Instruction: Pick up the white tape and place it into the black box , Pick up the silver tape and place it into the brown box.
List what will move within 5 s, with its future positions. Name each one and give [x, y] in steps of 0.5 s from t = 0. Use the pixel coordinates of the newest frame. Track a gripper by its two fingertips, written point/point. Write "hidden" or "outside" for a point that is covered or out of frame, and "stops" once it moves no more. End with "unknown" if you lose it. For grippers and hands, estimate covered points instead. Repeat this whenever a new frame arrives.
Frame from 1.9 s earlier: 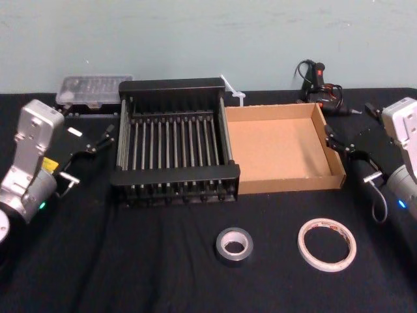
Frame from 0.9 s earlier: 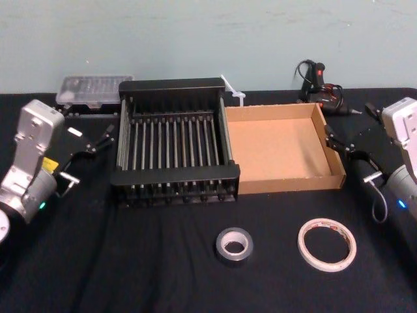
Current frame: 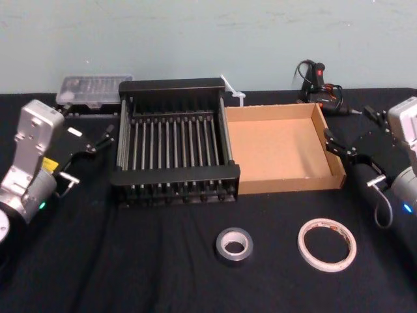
robot's right gripper: [330, 130]/[368, 111] [341, 151]/[380, 132] [341, 185]/[377, 166] [334, 204]/[368, 185] [328, 214]/[359, 196] [324, 222]/[355, 204] [322, 228]/[352, 209] [322, 230]/[351, 211] [323, 231]/[352, 211] [323, 231]/[353, 211] [325, 228]/[349, 213]

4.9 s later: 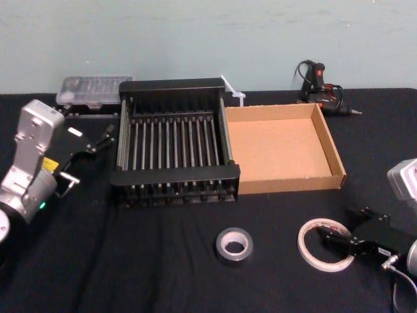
white tape roll: [328, 245] [328, 245] [324, 239] [324, 235] [324, 231] [323, 222] [321, 205] [314, 184] [305, 166] [291, 152] [265, 140]
robot's right gripper: [324, 229]/[350, 212] [331, 224]/[344, 217] [338, 222]/[341, 220] [338, 222]/[341, 220] [338, 219]/[342, 217] [339, 207]/[343, 205] [338, 188]/[341, 186] [330, 167]/[334, 165] [320, 149]/[324, 147] [305, 136]/[309, 134] [277, 123]/[281, 120]

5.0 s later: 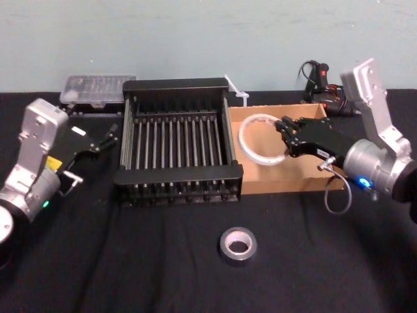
white tape roll: [265, 140] [240, 134] [215, 127] [200, 135] [201, 159] stops
robot's right gripper: [277, 123]/[281, 120] [244, 115]/[248, 113] [221, 109]/[224, 106] [212, 107]/[216, 104] [209, 108]/[218, 102] [202, 113]/[224, 97] [201, 113]/[230, 94] [217, 117]/[246, 97] [243, 139]/[271, 117] [257, 180]/[283, 154] [248, 214]/[272, 185]

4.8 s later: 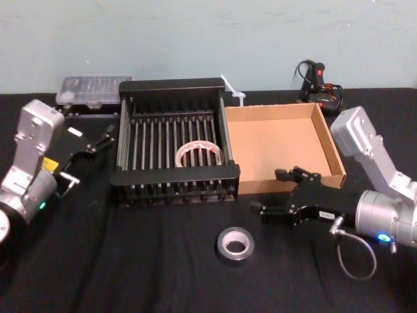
silver tape roll: [237, 247] [237, 247] [237, 247] [237, 247] [237, 247] [237, 247] [237, 247] [239, 244] [242, 239] [244, 232] [259, 204]
robot's right gripper: [253, 204]/[277, 176] [241, 223]/[263, 194] [234, 233]/[256, 203] [231, 236]/[253, 207] [232, 238]/[253, 209] [233, 238]/[254, 209] [233, 237]/[254, 208] [236, 231]/[249, 214] [243, 225]/[247, 220] [244, 222]/[248, 217] [263, 191]/[268, 187]

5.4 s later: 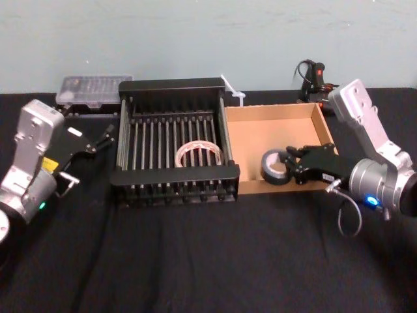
silver tape roll: [278, 167] [286, 149] [287, 149] [285, 157] [285, 162] stops
robot's right gripper: [285, 155]/[291, 151] [294, 139]/[300, 136] [295, 139]/[300, 136] [286, 142]/[304, 133] [280, 145]/[311, 130] [298, 124]/[333, 109] [313, 141]/[351, 125] [315, 143]/[353, 128] stops

